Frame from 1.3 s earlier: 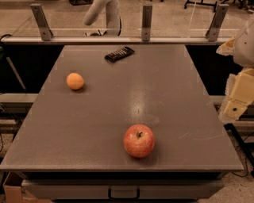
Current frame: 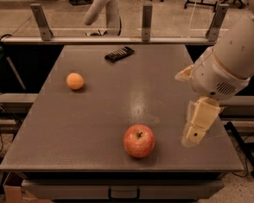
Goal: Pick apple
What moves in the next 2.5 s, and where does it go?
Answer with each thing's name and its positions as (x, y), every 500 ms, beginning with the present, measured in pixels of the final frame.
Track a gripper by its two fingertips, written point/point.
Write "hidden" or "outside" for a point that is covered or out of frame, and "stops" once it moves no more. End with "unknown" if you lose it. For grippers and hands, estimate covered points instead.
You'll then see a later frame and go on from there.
red apple: (139, 141) (139, 141) (139, 141) (139, 138) (141, 129) (142, 121)
robot gripper: (176, 77)/(187, 144) (156, 90)/(169, 159) (145, 99)/(156, 169) (139, 104)/(149, 170) (138, 104)/(144, 156) (136, 104)/(140, 142)

